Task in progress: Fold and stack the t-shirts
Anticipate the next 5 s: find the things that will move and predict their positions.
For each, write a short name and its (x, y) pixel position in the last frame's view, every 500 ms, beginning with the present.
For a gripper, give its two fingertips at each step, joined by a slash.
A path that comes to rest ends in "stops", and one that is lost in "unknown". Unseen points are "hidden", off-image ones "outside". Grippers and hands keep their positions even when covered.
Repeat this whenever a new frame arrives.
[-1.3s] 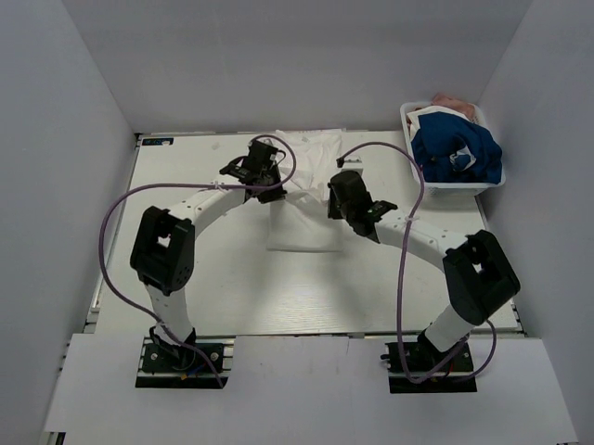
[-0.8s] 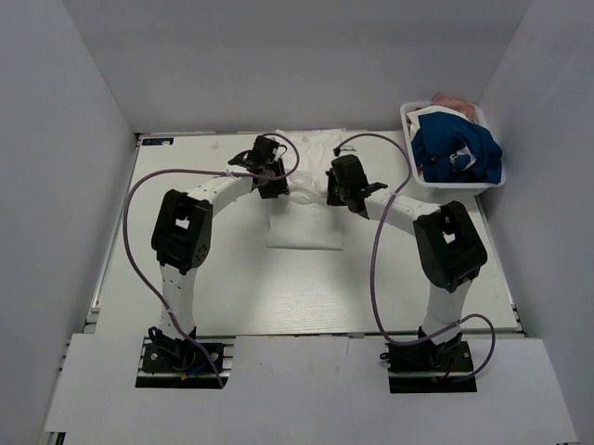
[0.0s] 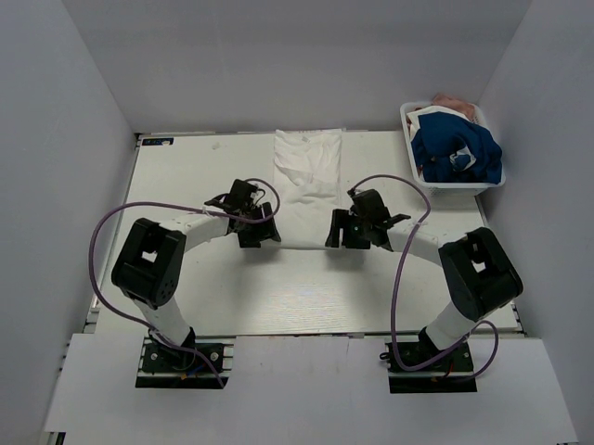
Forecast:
white t-shirt: (307, 190) (306, 193) (303, 200) (304, 198) (303, 197) (303, 197) (303, 197) (293, 196) (219, 181) (181, 170) (166, 167)
robot's left gripper: (262, 245)/(280, 239) (273, 249)/(273, 249) (273, 242)/(273, 242) (271, 175)/(271, 175) (277, 160)/(277, 160) (258, 171)/(281, 164) (263, 191)/(280, 189) (268, 189)/(268, 189) (189, 175)/(189, 175) (150, 160)/(150, 160) (125, 153)/(149, 155)
robot's right gripper: (327, 244)/(345, 245) (337, 248)/(337, 248) (343, 245)/(343, 245) (341, 179)/(341, 179) (342, 164)/(342, 164) (336, 173)/(357, 179) (350, 189)/(374, 194) (362, 194)/(387, 199) (373, 194)/(400, 200) stops

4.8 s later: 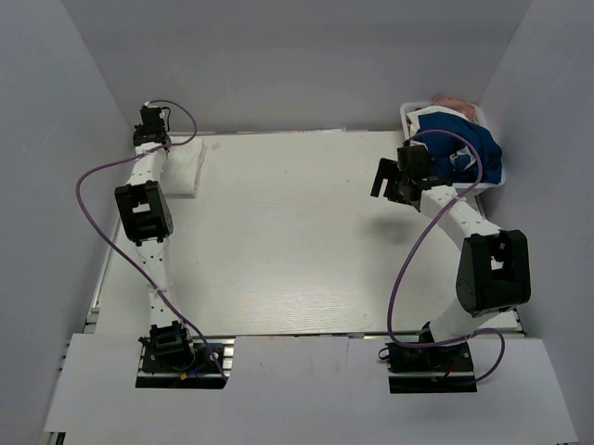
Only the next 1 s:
robot's left gripper: (139, 155)/(140, 155) (127, 142)/(156, 139) (200, 218)/(225, 207)
robot's right gripper: (376, 191)/(402, 198) (374, 186)/(401, 192) (367, 220)/(391, 225)

